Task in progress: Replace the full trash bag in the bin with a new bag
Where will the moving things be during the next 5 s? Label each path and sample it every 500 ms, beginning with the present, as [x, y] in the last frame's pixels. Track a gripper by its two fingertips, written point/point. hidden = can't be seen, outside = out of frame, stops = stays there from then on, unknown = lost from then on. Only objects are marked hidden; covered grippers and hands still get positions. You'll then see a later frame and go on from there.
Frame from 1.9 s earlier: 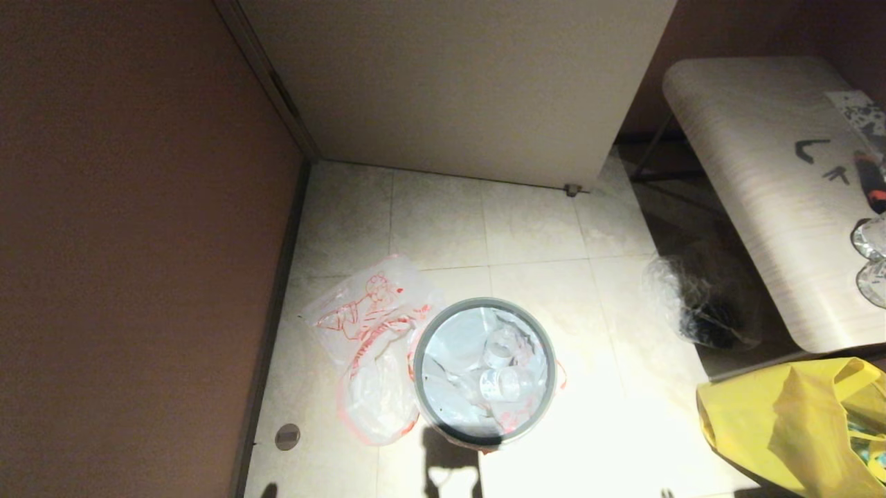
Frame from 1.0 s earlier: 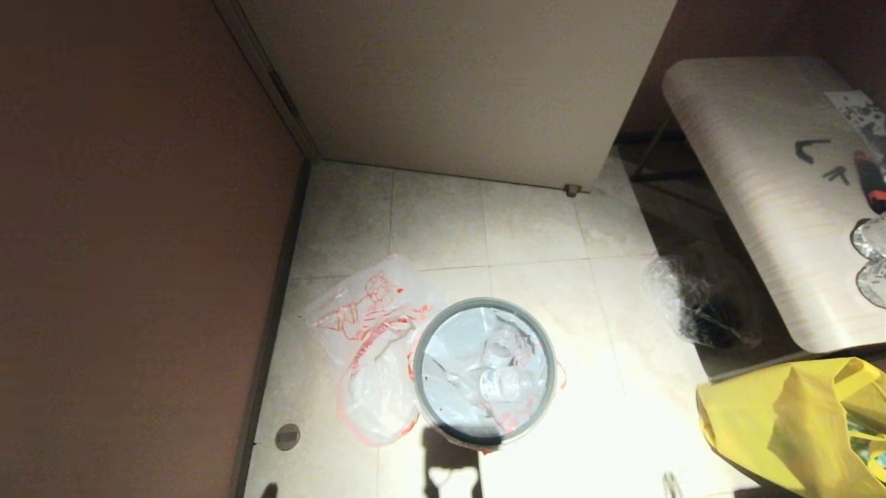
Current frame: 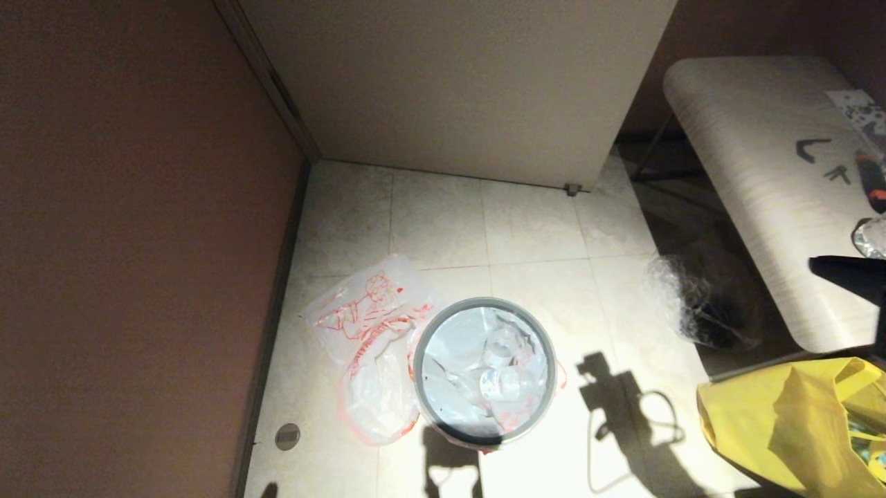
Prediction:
robot's right gripper: [815, 256]/[817, 256] [648, 325]/[650, 324] [589, 367]/[620, 360] [539, 370]/[586, 357] [539, 365]/[591, 352] [543, 355]/[583, 346] [558, 352]/[559, 352] [551, 352]/[552, 352] [536, 354]/[561, 348] [549, 353]/[550, 353] [544, 353]/[557, 350]

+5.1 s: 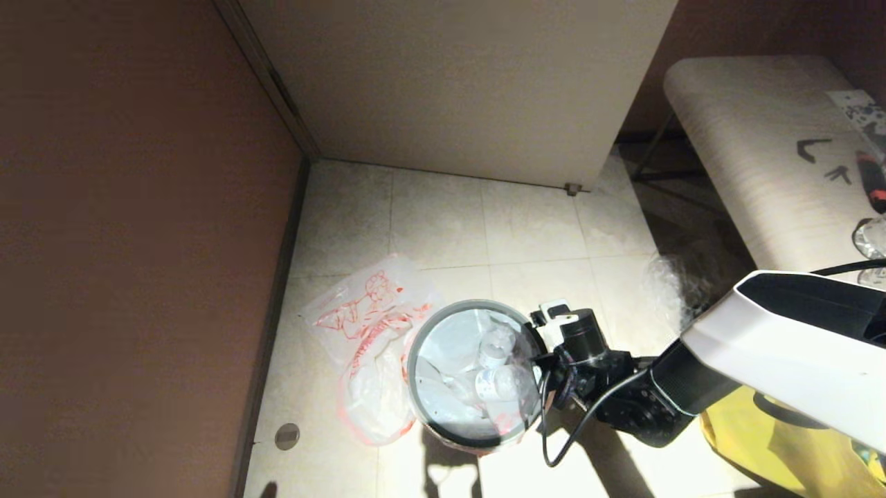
gray bin ring: [479, 373] [479, 374] [480, 375] [480, 376] [480, 375] [505, 368] [538, 358] [569, 371] [600, 391] stops
robot's right gripper: [539, 355]/[562, 348] [531, 360]/[565, 350] [546, 353]/[548, 352] [547, 351]/[549, 350] [550, 349]/[551, 348] [550, 340]/[551, 340] [599, 326]/[600, 325] [684, 334]/[685, 334] [717, 375]/[719, 375] [693, 398]/[694, 398] [666, 402]/[667, 401]

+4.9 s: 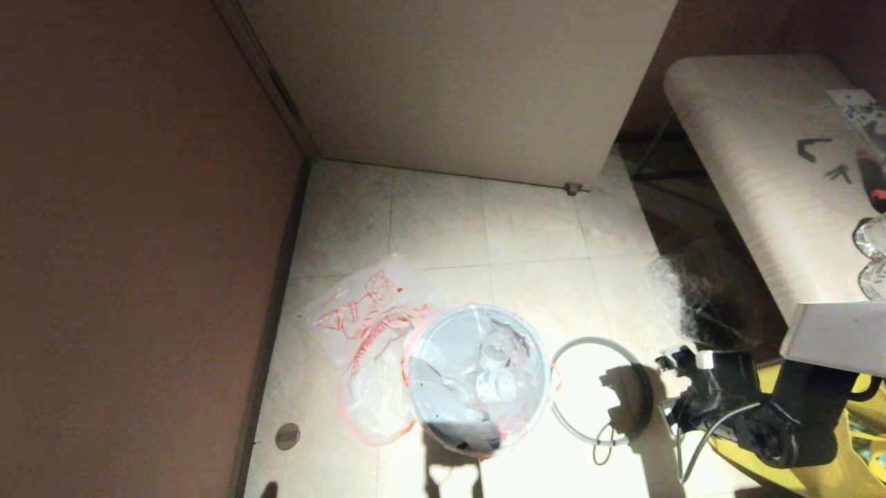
robot's right gripper: [669, 401]/[670, 401] [660, 401]/[661, 400] [628, 382]/[629, 382] [602, 363]/[603, 363] [575, 357]/[598, 355] [560, 359]/[598, 355] [561, 362]/[605, 355] [551, 370]/[596, 361] [553, 371]/[599, 361] [561, 362]/[592, 355] [584, 358]/[585, 358]

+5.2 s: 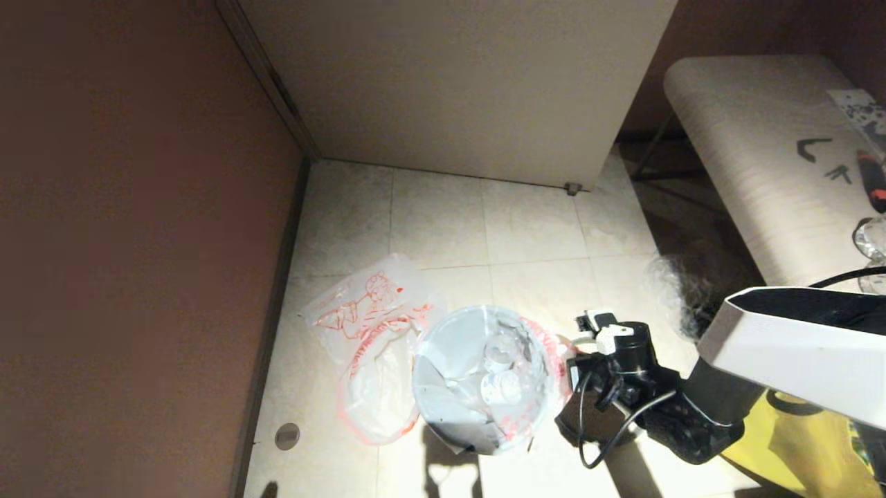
full white and red trash bag: [487, 378] [484, 382] [479, 382] [475, 374] [473, 369] stops
robot's right gripper: [580, 353]/[581, 353] [550, 354]/[551, 353] [521, 359]/[522, 359] [488, 341]/[489, 341] [488, 364]/[489, 364] [479, 371]/[479, 371] [471, 362]/[472, 362] [483, 342]/[484, 342] [479, 324]/[480, 324] [486, 325]/[487, 325] [513, 332]/[536, 336]

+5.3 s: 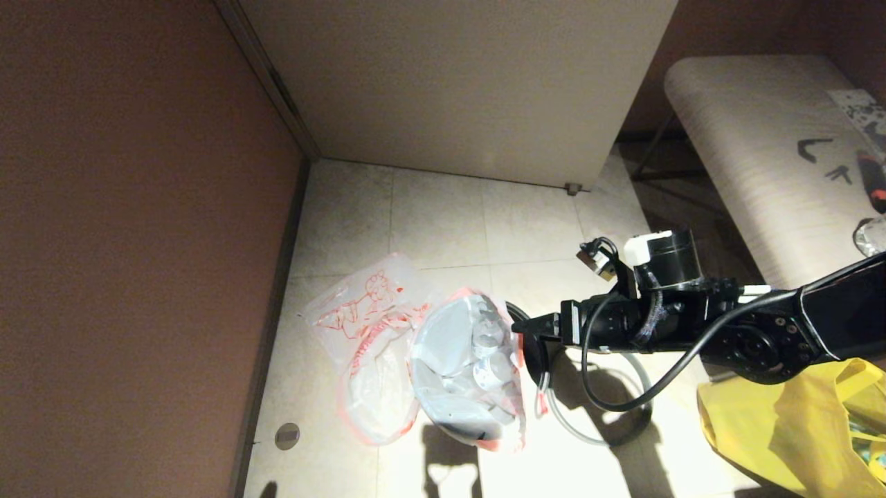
full white and red trash bag: [469, 369] [469, 369] [469, 369] [469, 369] [469, 369] [469, 369] [465, 368] [463, 366] [459, 362] [456, 354] [470, 286]
robot's right gripper: [512, 326]/[540, 333] [490, 336]/[525, 343] [465, 342]/[504, 347] [451, 344]/[492, 347] [438, 341]/[478, 343] [447, 346]/[466, 347] [462, 340]/[463, 340] [456, 332]/[457, 332] [443, 300]/[444, 301] [432, 257]/[433, 257] [446, 102]/[448, 104]

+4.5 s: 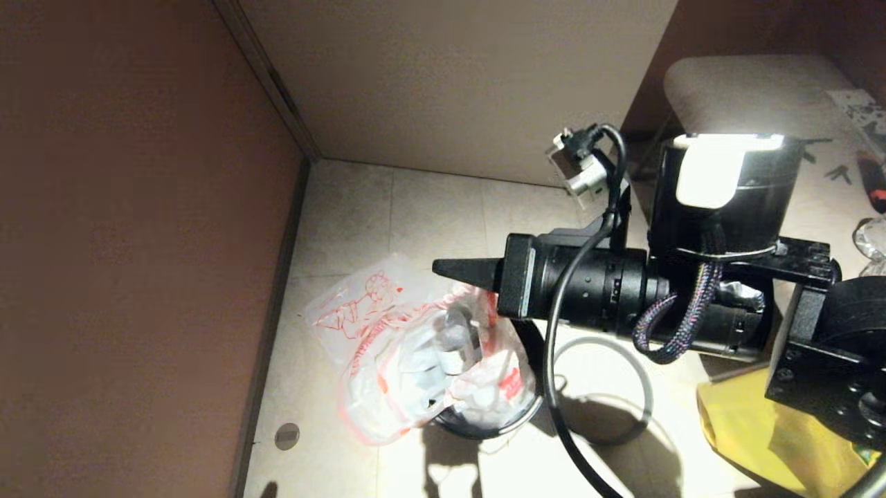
full white and red trash bag: [455, 358] [469, 290] [503, 215] [578, 185] [618, 223] [597, 241] [577, 258] [560, 254] [554, 254] stops
robot's right gripper: [433, 262]/[434, 263] [443, 118]/[444, 119] outside outside [670, 92]/[672, 93] [624, 248]/[624, 248] [623, 273]/[644, 277] [632, 261]/[668, 267] [676, 236]/[677, 236] [753, 206]/[755, 206] [848, 188]/[850, 188]

